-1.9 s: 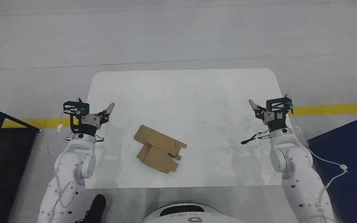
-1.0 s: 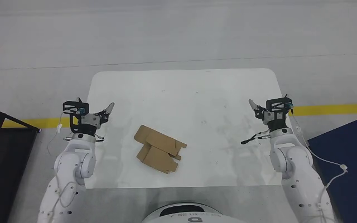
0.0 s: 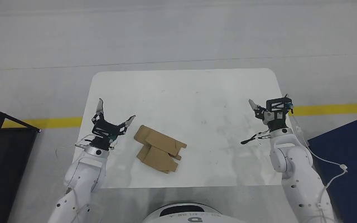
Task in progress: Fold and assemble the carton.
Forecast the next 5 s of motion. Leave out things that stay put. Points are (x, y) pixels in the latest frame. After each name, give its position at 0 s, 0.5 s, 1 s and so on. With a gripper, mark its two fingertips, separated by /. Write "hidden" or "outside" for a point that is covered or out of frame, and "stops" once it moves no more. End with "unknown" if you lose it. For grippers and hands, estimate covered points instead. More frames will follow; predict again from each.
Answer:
brown cardboard carton: (160, 148) (160, 148) (160, 148) (160, 148) (160, 141) (160, 125) (163, 71) (160, 67) (161, 43) (168, 31) (183, 35)
robot's left gripper: (97, 99)/(135, 116) (123, 140)/(135, 155) (141, 147)/(144, 164) (147, 151)/(146, 169) (153, 151)/(151, 163) (150, 136)/(150, 136) (148, 89)/(148, 89) (145, 85)/(145, 86) (151, 52)/(151, 52) (145, 48)/(145, 49) (169, 75)/(169, 75)

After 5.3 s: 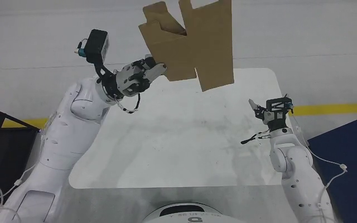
brown cardboard carton: (192, 38) (176, 26) (179, 26) (181, 26) (178, 22) (173, 27) (175, 40) (182, 53) (189, 65) (196, 72) (202, 76)
robot's left gripper: (167, 63)/(167, 64) (149, 49)/(149, 49) (134, 30)/(134, 30) (159, 42)/(159, 43) (158, 41)/(158, 41) (155, 47)/(155, 47) (161, 55)/(161, 55) (165, 62)/(165, 62) (172, 75)/(172, 75) (184, 86)/(184, 86) (186, 88)/(186, 88)
robot's right gripper: (247, 101)/(283, 95) (247, 101)/(283, 95) (247, 101)/(283, 95) (247, 101)/(283, 95) (247, 101)/(283, 95) (235, 109)/(241, 82) (230, 110)/(232, 84) (252, 81)/(238, 73) (249, 79)/(236, 75) (236, 80)/(225, 80) (228, 88)/(220, 89)

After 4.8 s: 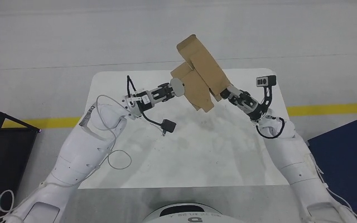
brown cardboard carton: (201, 75) (203, 79) (199, 90) (195, 95) (188, 93) (180, 93) (175, 96) (175, 91) (184, 80) (188, 76) (193, 72)
robot's left gripper: (185, 85)/(185, 85) (186, 90)/(186, 90) (148, 68)/(154, 81) (131, 60)/(150, 82) (126, 70)/(148, 97) (153, 89)/(162, 106) (158, 91)/(163, 102) (162, 92)/(162, 93) (171, 83)/(171, 83) (172, 72)/(173, 73) (178, 69)/(178, 69)
robot's right gripper: (230, 85)/(222, 86) (224, 89)/(222, 89) (218, 95)/(218, 95) (211, 99)/(211, 99) (217, 90)/(217, 90) (203, 88)/(203, 88) (198, 91)/(198, 92) (200, 92)/(197, 94) (220, 88)/(198, 97) (236, 73)/(215, 72) (239, 58)/(219, 63)

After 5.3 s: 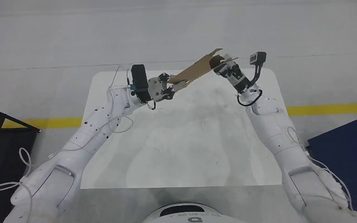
brown cardboard carton: (196, 69) (203, 78) (210, 86) (207, 81) (197, 74) (190, 81) (189, 83) (187, 81) (186, 84) (188, 86) (192, 86)
robot's left gripper: (187, 79)/(188, 80) (192, 85)/(192, 86) (196, 90)/(196, 90) (196, 87)/(196, 88) (183, 77)/(183, 77) (177, 82)/(177, 82) (176, 80)/(176, 80) (177, 83)/(177, 83) (178, 86)/(179, 87) (177, 88)/(177, 89) (144, 62)/(155, 97)
robot's right gripper: (226, 55)/(216, 63) (211, 60)/(208, 67) (209, 66)/(205, 68) (209, 67)/(206, 66) (251, 59)/(236, 59) (244, 78)/(222, 81) (234, 80)/(213, 89) (220, 82)/(207, 91) (211, 85)/(205, 92) (205, 90)/(204, 90) (208, 86)/(208, 86)

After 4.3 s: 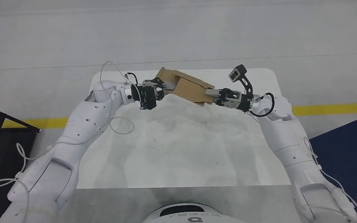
brown cardboard carton: (186, 86) (191, 86) (195, 86) (198, 85) (200, 83) (203, 82) (206, 81) (211, 80) (210, 82) (200, 95) (195, 105)
robot's left gripper: (178, 87)/(178, 87) (162, 76)/(165, 98) (147, 56)/(159, 96) (158, 69)/(163, 107) (168, 83)/(171, 117) (170, 82)/(173, 115) (160, 75)/(166, 103) (164, 72)/(168, 83) (164, 72)/(170, 87) (179, 96)/(175, 108) (177, 103)/(172, 111)
robot's right gripper: (206, 89)/(203, 93) (207, 86)/(207, 86) (205, 90)/(205, 90) (207, 90)/(207, 90) (211, 89)/(211, 89) (211, 89)/(211, 89) (215, 86)/(215, 86) (218, 87)/(218, 87) (218, 87)/(218, 87) (206, 103)/(206, 103) (204, 111)/(204, 111)

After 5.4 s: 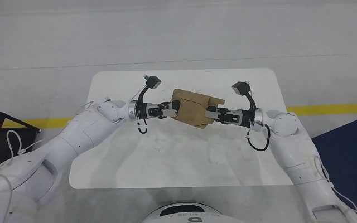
brown cardboard carton: (196, 108) (192, 111) (185, 109) (182, 106) (180, 103) (172, 97) (178, 100) (185, 103) (188, 106) (190, 108) (192, 110)
robot's left gripper: (181, 107)/(176, 113) (187, 113)/(183, 119) (187, 114)/(186, 116) (184, 109)/(184, 109) (184, 101)/(184, 101) (166, 87)/(166, 87) (174, 91)/(174, 90) (183, 94)/(183, 94) (188, 97)/(187, 97) (193, 102)/(193, 101) (194, 101)/(194, 101)
robot's right gripper: (203, 113)/(203, 113) (203, 116)/(203, 116) (202, 114)/(202, 114) (214, 111)/(208, 106) (224, 101)/(221, 95) (235, 89)/(238, 87) (216, 93)/(229, 89) (211, 98)/(223, 92) (202, 106)/(216, 98) (200, 104)/(216, 97) (210, 93)/(234, 87)

